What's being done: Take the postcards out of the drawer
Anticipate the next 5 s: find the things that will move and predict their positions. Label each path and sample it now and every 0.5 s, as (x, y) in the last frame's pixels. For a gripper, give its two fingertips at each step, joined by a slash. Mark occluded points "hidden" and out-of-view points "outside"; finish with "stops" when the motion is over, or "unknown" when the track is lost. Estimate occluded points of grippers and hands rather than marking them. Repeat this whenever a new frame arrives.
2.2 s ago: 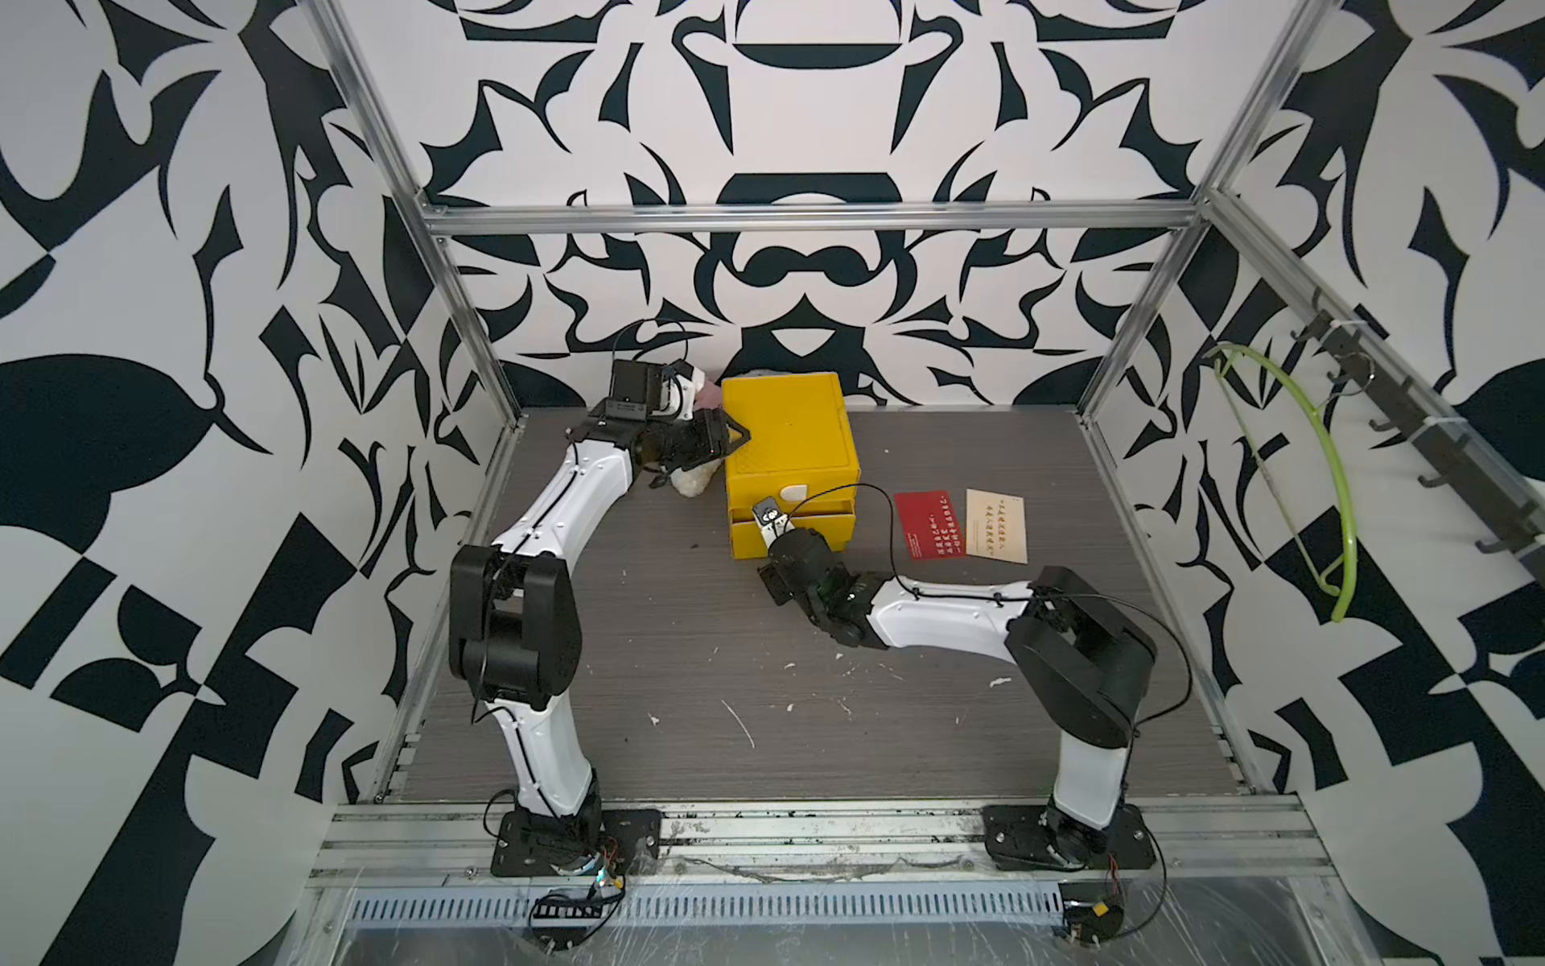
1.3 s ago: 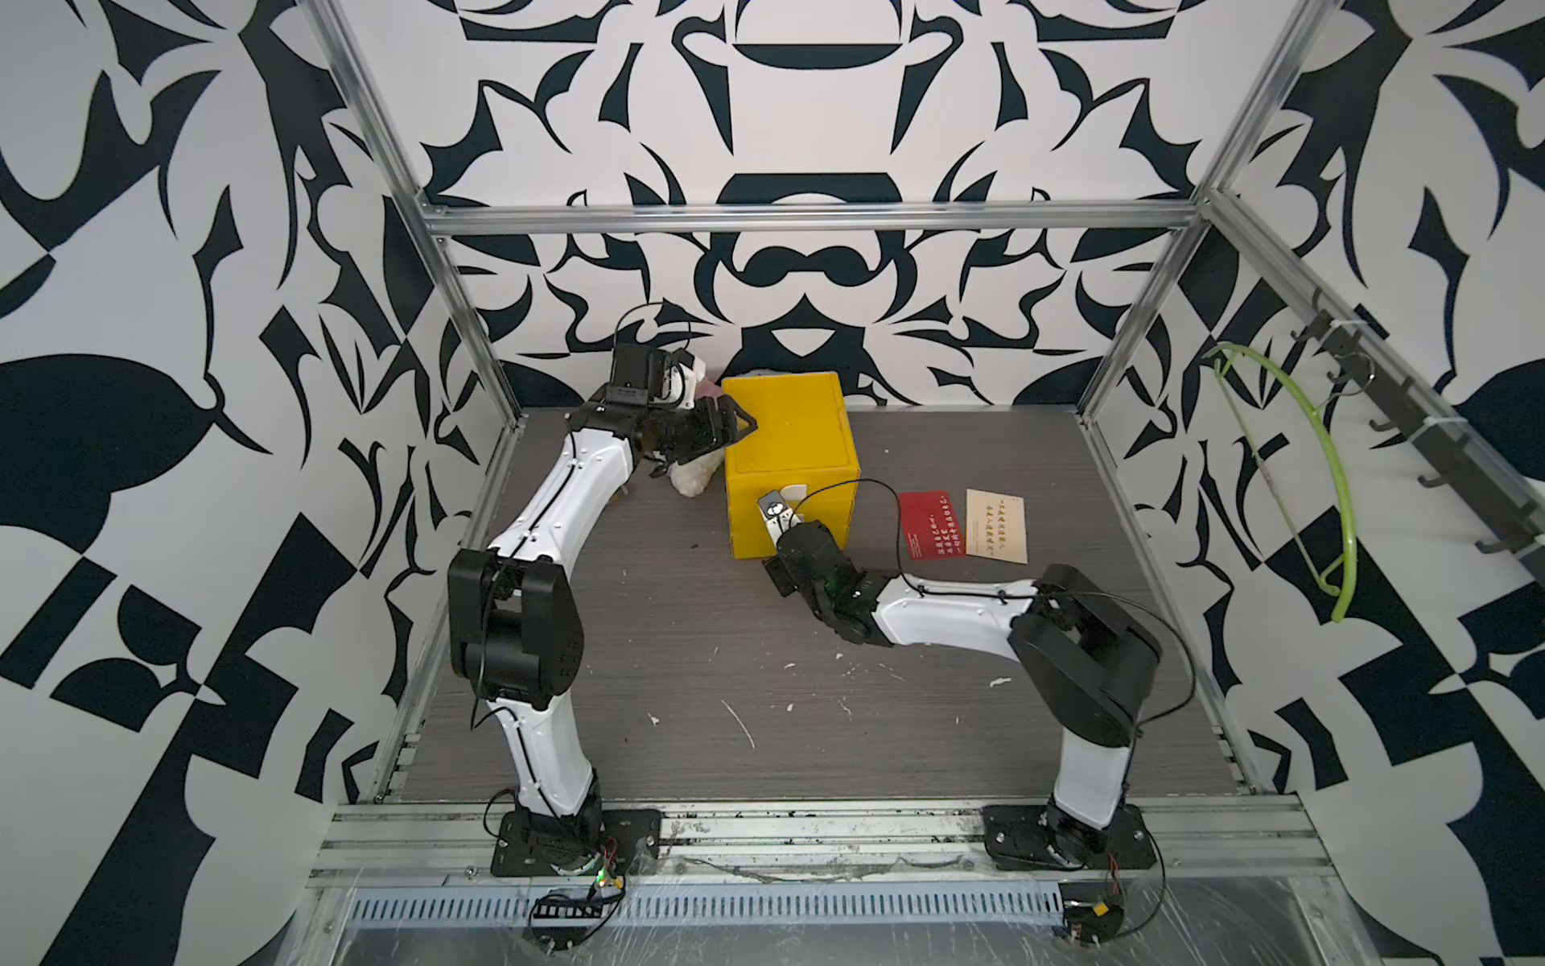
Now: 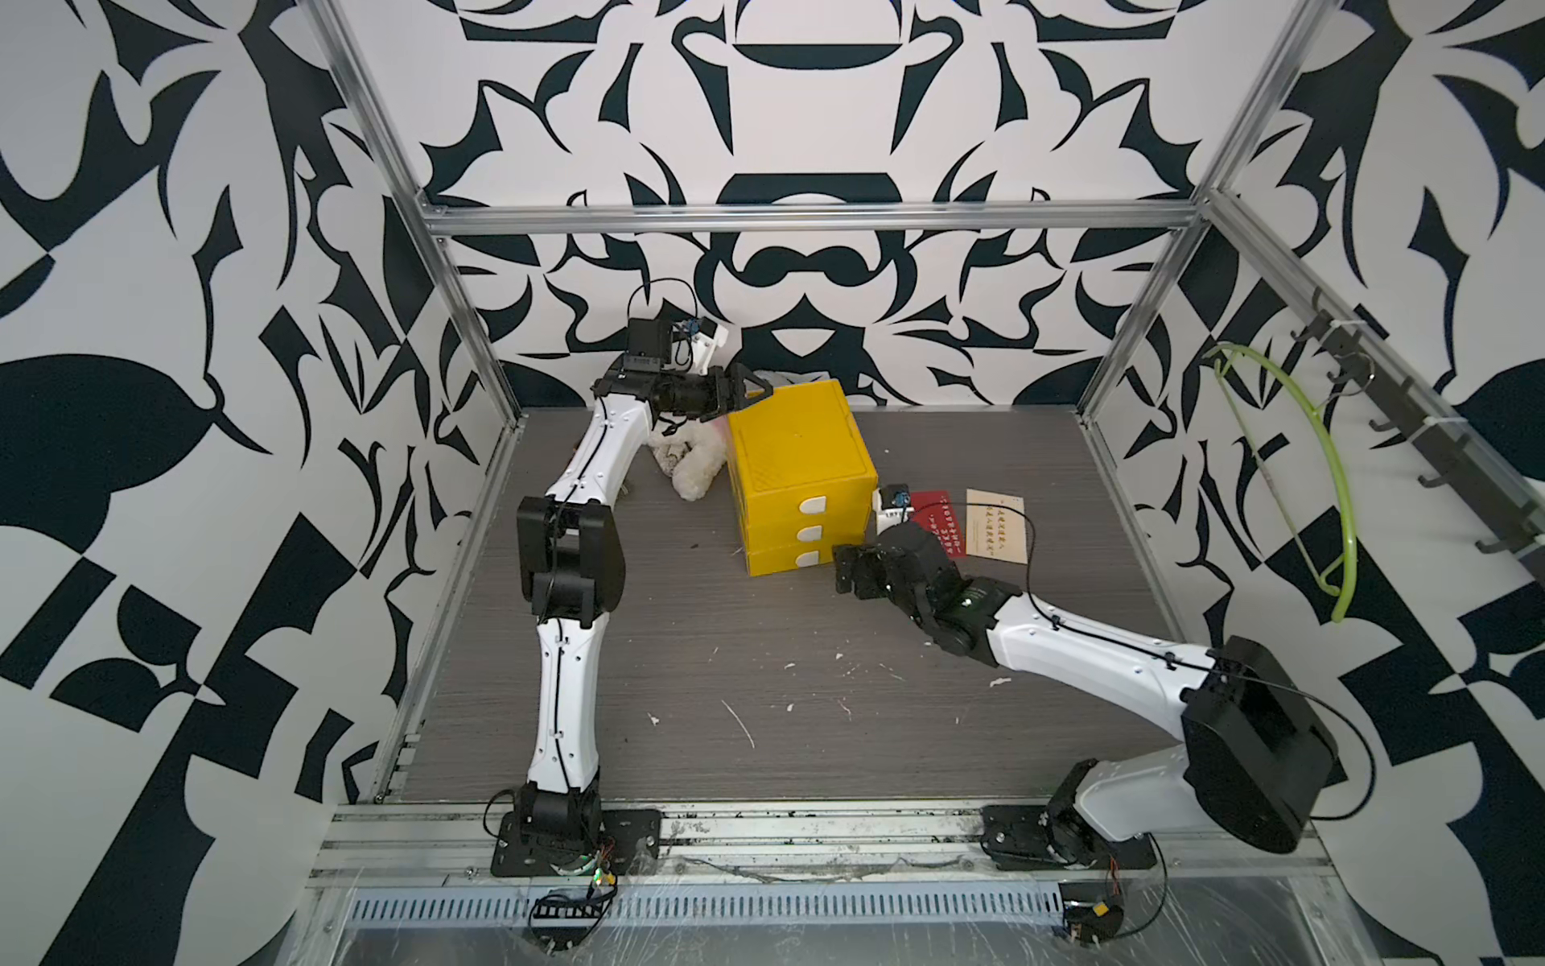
robot's left gripper: (744, 400)/(772, 390) (749, 427)/(768, 419) stops
robot's right gripper: (834, 550)/(892, 544) (847, 594)/(886, 599) (849, 584)/(866, 593) (840, 572)/(857, 585) (834, 568)/(849, 580) (834, 569)/(850, 579) (831, 565)/(843, 571) (835, 561)/(852, 570) (838, 560)/(849, 566) (852, 572)/(861, 578) (848, 564)/(861, 576)

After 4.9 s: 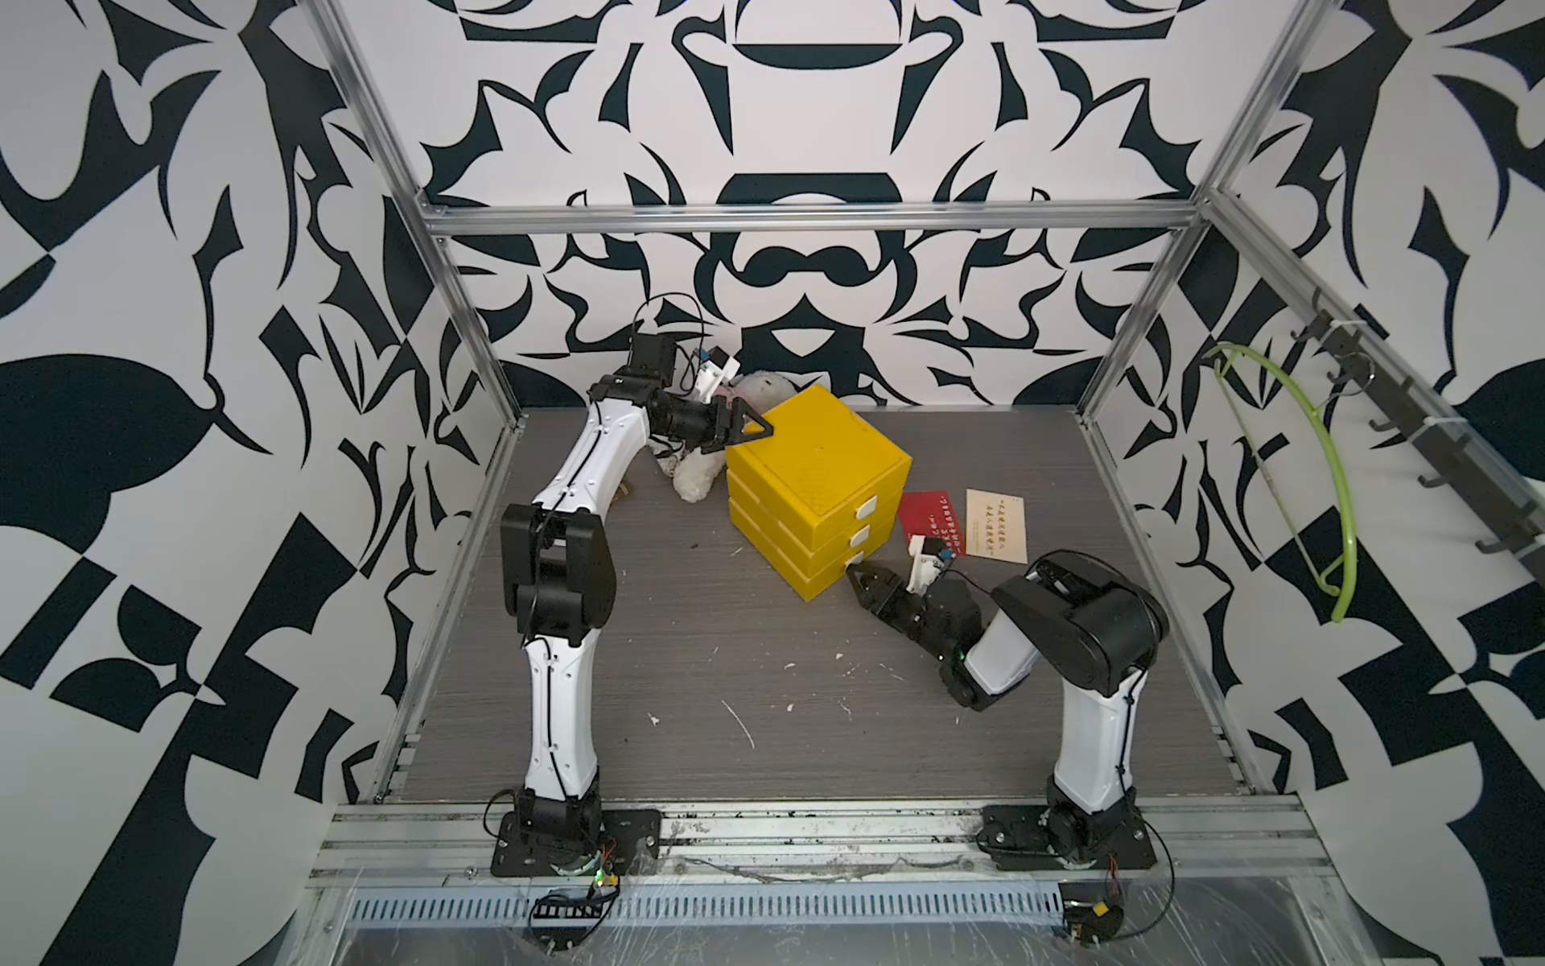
yellow drawer cabinet: (818, 488) (816, 488) (814, 485) (806, 477) (799, 469) (792, 461) (792, 473) (792, 485) stops
yellow drawer holding postcards: (814, 531) (814, 531) (811, 529) (804, 520) (797, 511) (789, 502) (789, 514) (789, 526) stops
yellow drawer with white tab: (816, 505) (816, 505) (814, 502) (806, 493) (799, 485) (792, 476) (792, 488) (792, 500) stops
robot's left gripper: (750, 438)/(772, 431) (748, 415)/(781, 406) (757, 432)/(791, 424) (752, 425)/(778, 421) (738, 411)/(763, 408) (736, 411)/(762, 408) (748, 422)/(772, 419) (730, 453)/(755, 450) (725, 474)/(763, 463) (733, 462)/(766, 453) (733, 461)/(763, 452)
robot's right gripper: (849, 568)/(862, 578) (849, 553)/(859, 569) (848, 550)/(857, 567) (840, 539)/(849, 555) (822, 524)/(830, 537) (824, 527)/(829, 535) (833, 544)/(838, 552) (837, 547)/(842, 556) (846, 548)/(851, 560) (857, 542)/(861, 557) (853, 522)/(857, 539)

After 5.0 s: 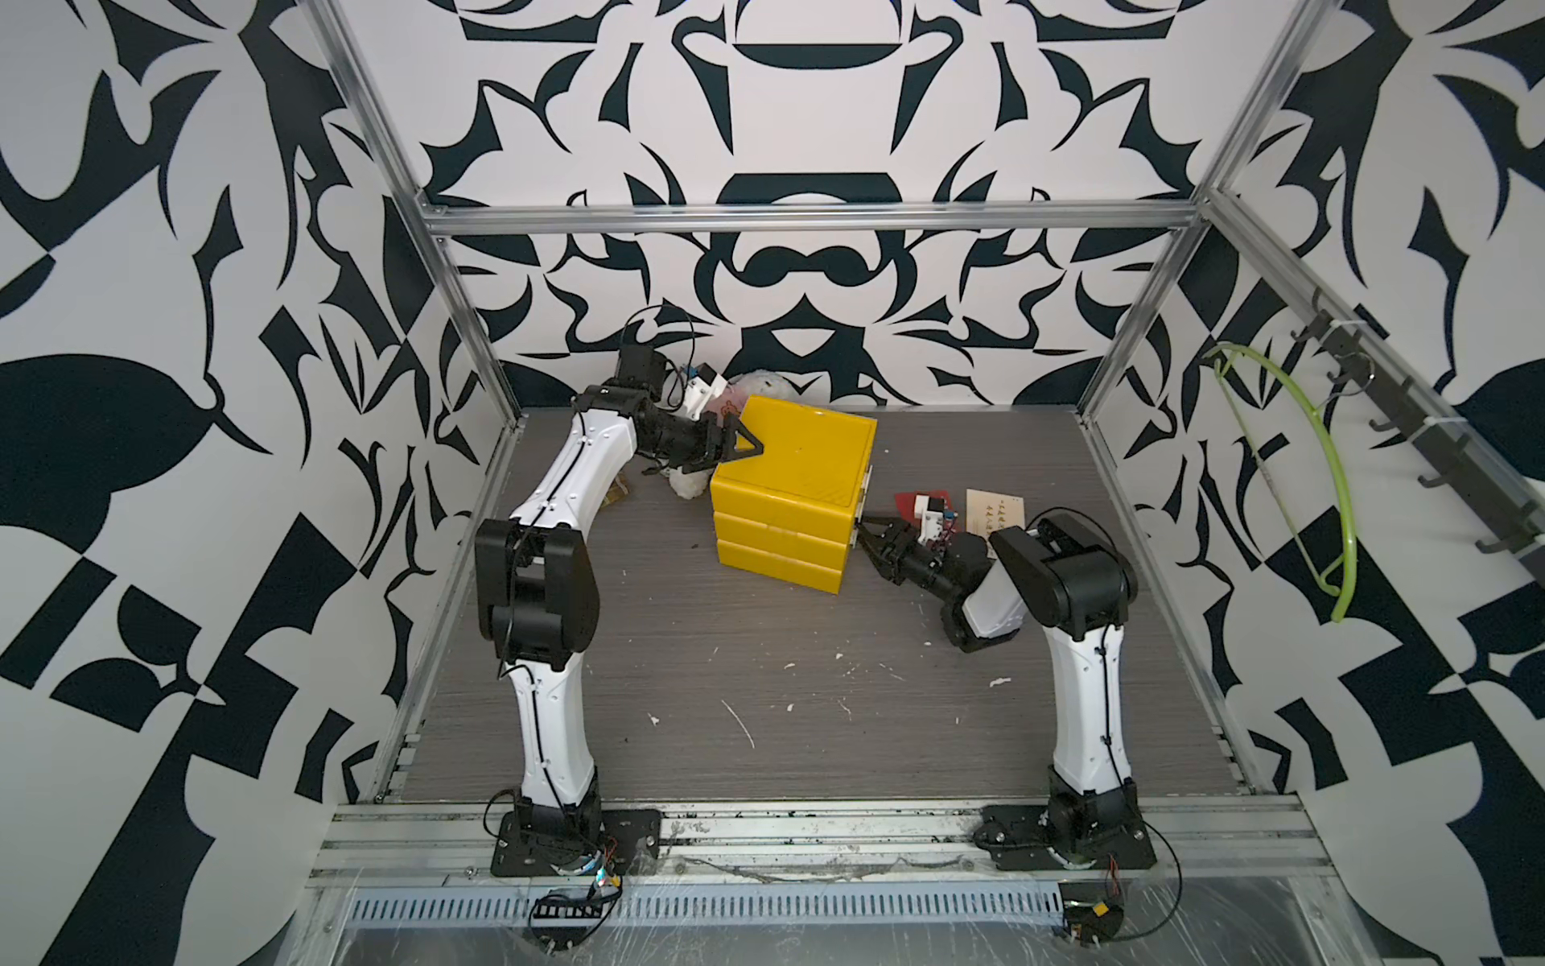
yellow drawer holding postcards: (792, 534) (787, 533) (782, 531) (782, 531) (804, 543) (838, 555) (869, 565) stops
robot's right gripper: (853, 522)/(857, 539) (848, 525)/(851, 542) (840, 532)/(841, 546) (843, 536)/(844, 547) (874, 556)/(875, 568) (907, 572)/(909, 583) (938, 582)/(939, 594) (947, 573)/(949, 595) (949, 556)/(950, 581) (974, 475)/(993, 498) (893, 430)/(912, 445)

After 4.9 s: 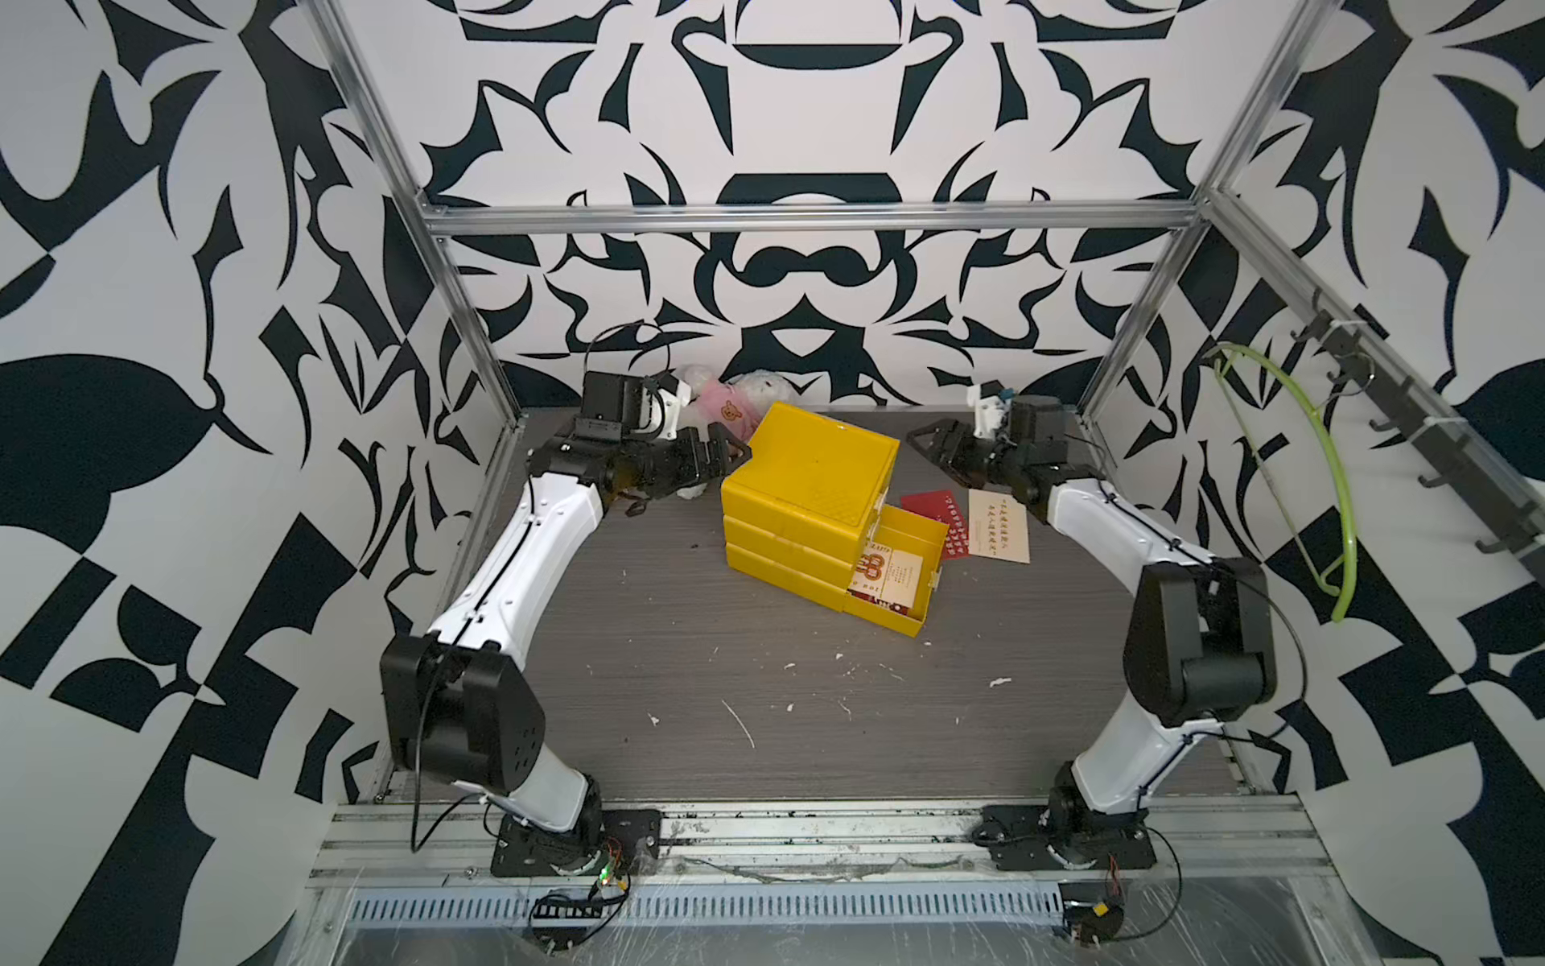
yellow drawer cabinet: (809, 502) (802, 505) (794, 512) (787, 519) (787, 519) (788, 519) (787, 513) (784, 504) (780, 497) stops
yellow drawer holding postcards: (869, 565) (864, 565) (855, 581) (845, 597) (845, 597) (845, 597) (843, 591) stops
yellow drawer with white tab: (806, 517) (802, 519) (794, 525) (787, 531) (787, 531) (788, 531) (787, 526) (784, 516) (780, 510) stops
red postcard with gold text: (932, 524) (932, 524) (927, 547) (922, 570) (922, 570) (922, 570) (921, 564) (920, 554) stops
cream postcard with red emblem: (884, 575) (879, 577) (867, 595) (855, 613) (855, 613) (855, 613) (853, 607) (851, 596) (851, 592) (852, 594) (836, 598)
dark red patterned postcard: (881, 582) (876, 584) (864, 603) (852, 621) (852, 621) (852, 621) (851, 615) (848, 605) (847, 601) (847, 601) (835, 605)
robot's left gripper: (704, 470)/(751, 453) (769, 480)/(807, 461) (755, 480)/(799, 462) (722, 500)/(770, 482) (739, 474)/(783, 457) (708, 481)/(757, 461) (703, 545)/(749, 516) (709, 527)/(752, 498) (701, 505)/(744, 477) stops
robot's right gripper: (909, 436)/(929, 452) (863, 421)/(877, 437) (845, 427)/(861, 441) (831, 455)/(850, 468) (873, 465)/(902, 474) (868, 567)/(896, 566) (846, 583)/(876, 578) (853, 575)/(886, 565) (860, 597)/(894, 586) (853, 586)/(886, 574) (828, 593)/(858, 586)

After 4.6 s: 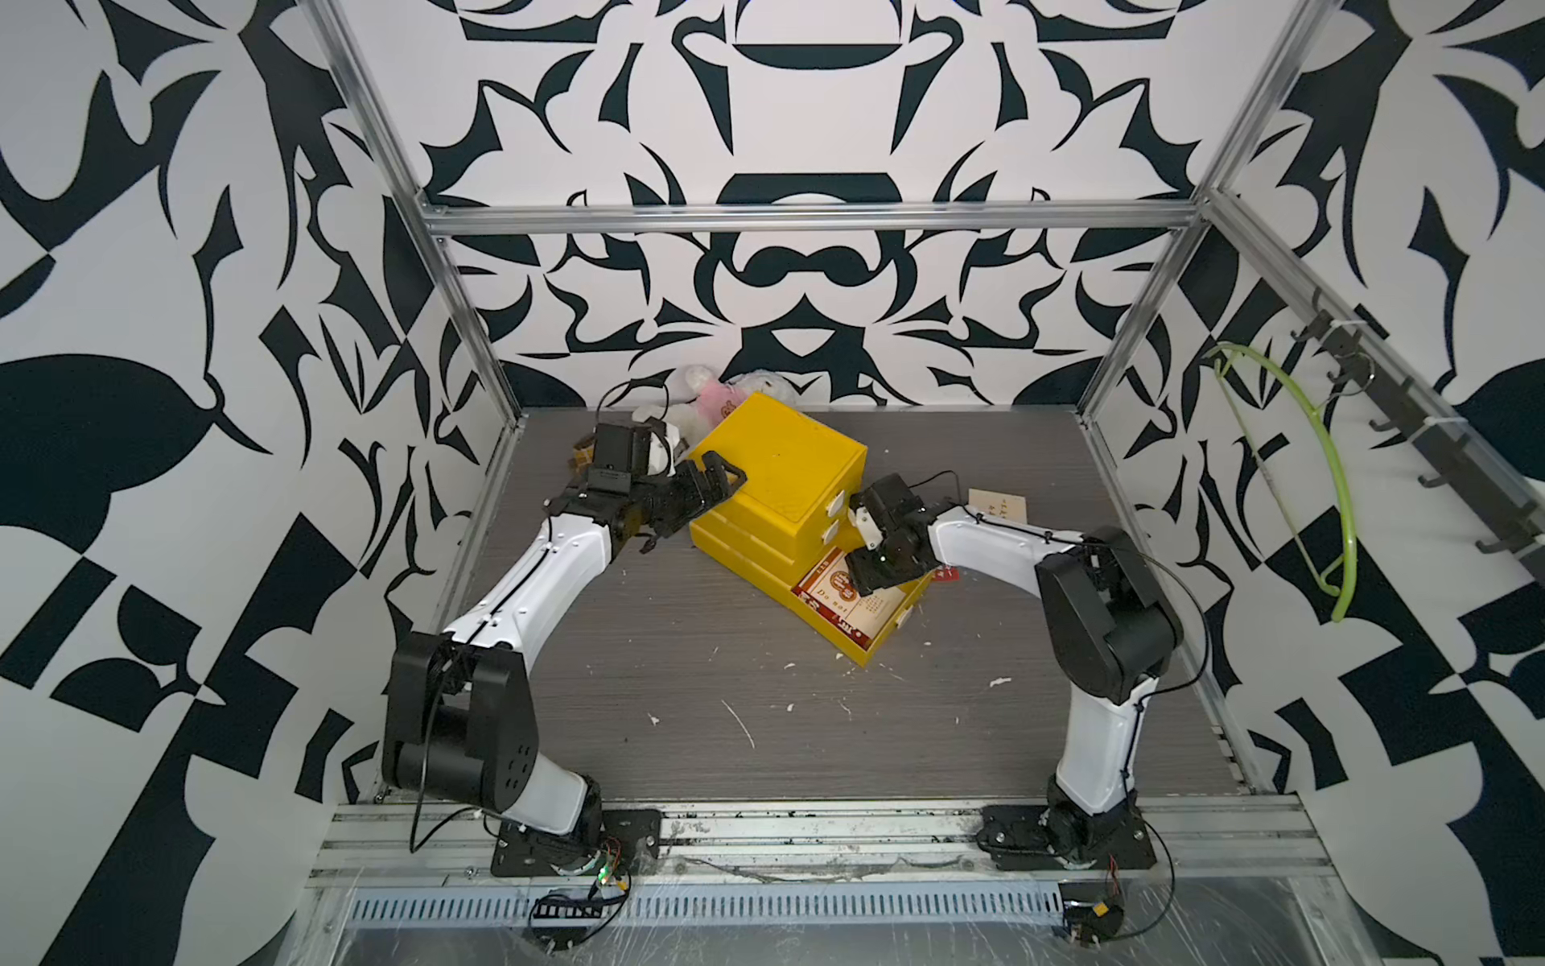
yellow drawer cabinet: (777, 493) (771, 492) (764, 490) (763, 490) (763, 490) (763, 490) (762, 489) (755, 482) stops
yellow drawer holding postcards: (847, 582) (834, 583) (821, 584) (818, 584) (818, 584) (818, 584) (818, 583) (810, 581) (800, 581) stops
yellow drawer with white tab: (777, 505) (772, 504) (766, 503) (765, 502) (765, 502) (765, 502) (764, 501) (757, 496) stops
cream postcard with red emblem: (852, 594) (832, 600) (813, 605) (807, 603) (807, 602) (808, 603) (810, 603) (797, 597) (781, 594) stops
dark red patterned postcard: (847, 601) (832, 606) (817, 610) (815, 612) (816, 613) (816, 613) (816, 612) (803, 608) (788, 608) stops
robot's right gripper: (850, 585)/(883, 573) (823, 594)/(852, 589) (810, 594)/(833, 597) (806, 585)/(822, 593) (814, 567)/(827, 577) (812, 579)/(835, 584) (811, 583)/(846, 578) (795, 595)/(824, 592) (784, 593)/(805, 596) (786, 593)/(792, 594) (789, 591)/(791, 591)

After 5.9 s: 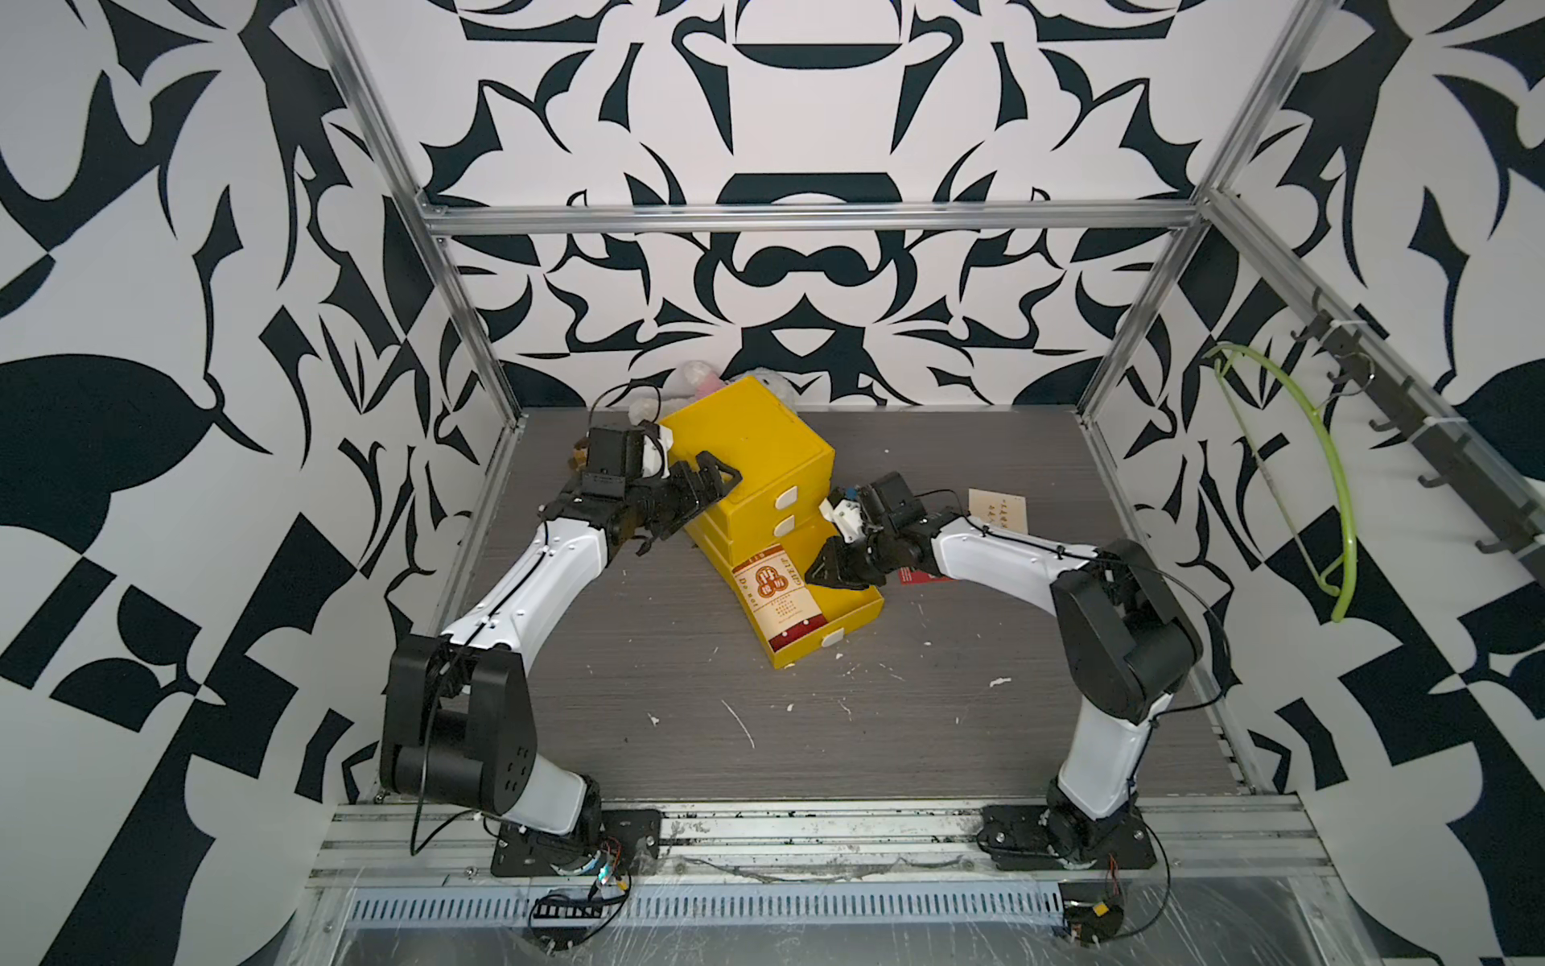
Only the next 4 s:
robot's left gripper: (700, 507)/(740, 477) (695, 493)/(737, 464) (650, 356)/(695, 341) (668, 401)/(697, 386) (690, 415)/(711, 406) (688, 421)/(707, 416) (677, 413)/(696, 409) (677, 413)/(696, 409) (689, 418)/(708, 414)
robot's right gripper: (804, 579)/(815, 580) (793, 585)/(816, 583) (810, 544)/(845, 538) (802, 571)/(836, 565) (791, 593)/(825, 588) (778, 585)/(810, 583) (749, 576)/(771, 583) (754, 581)/(760, 583) (771, 578)/(772, 579)

